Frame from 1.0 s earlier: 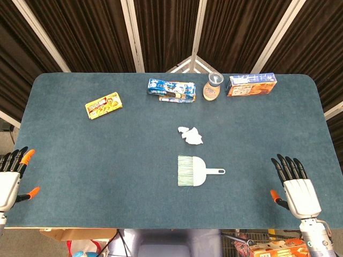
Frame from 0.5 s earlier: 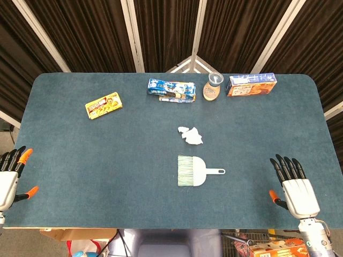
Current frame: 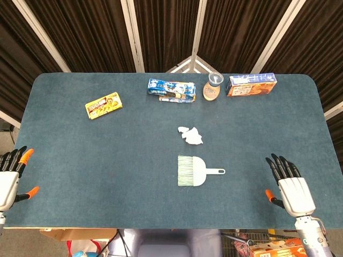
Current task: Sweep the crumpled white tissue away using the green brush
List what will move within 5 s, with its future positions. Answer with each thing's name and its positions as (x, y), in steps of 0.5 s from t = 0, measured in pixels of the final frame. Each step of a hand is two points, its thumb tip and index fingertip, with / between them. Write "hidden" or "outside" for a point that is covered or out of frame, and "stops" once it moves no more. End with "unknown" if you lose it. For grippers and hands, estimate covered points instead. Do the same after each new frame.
green hand brush: (198, 171) (198, 171) (198, 171) (198, 171) (198, 171) (199, 170) (197, 164) (191, 155) (189, 145) (210, 131) (234, 120)
large crumpled white tissue: (192, 136) (192, 136) (192, 136) (192, 136) (192, 136) (192, 136) (192, 136) (192, 136) (192, 136) hidden (222, 118)
small white tissue wad: (183, 130) (183, 130) (183, 130) (183, 130) (183, 130) (183, 130) (183, 130) (183, 130) (184, 128) (190, 122) (198, 117)
right robot hand: (266, 190)/(266, 158) (241, 183)/(238, 164) (222, 180)/(220, 165) (216, 177)/(214, 166) (216, 176)/(215, 168) (216, 174)/(215, 167) (216, 167)/(215, 160) (209, 158)/(208, 149) (205, 147)/(204, 139) (226, 133)/(224, 125) (249, 122)/(247, 114)

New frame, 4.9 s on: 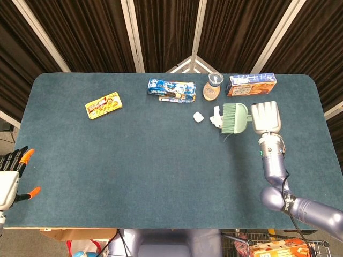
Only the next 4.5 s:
green hand brush: (240, 118) (210, 125) (202, 128) (214, 119) (240, 108) (234, 124) (209, 152) (197, 169) (200, 170) (202, 170)
large crumpled white tissue: (222, 118) (222, 118) (222, 118) (224, 117) (233, 113) (238, 111) stops
small white tissue wad: (198, 117) hidden (198, 117) (203, 114) (207, 111) stops
right robot hand: (255, 121)/(254, 113) (225, 126)/(223, 118) (215, 128)/(212, 120) (225, 118)/(222, 111) (250, 109)/(248, 102) (249, 126)/(248, 118) (228, 155)/(227, 146) (222, 171)/(220, 159) (240, 172)/(236, 150) (251, 173)/(245, 145)

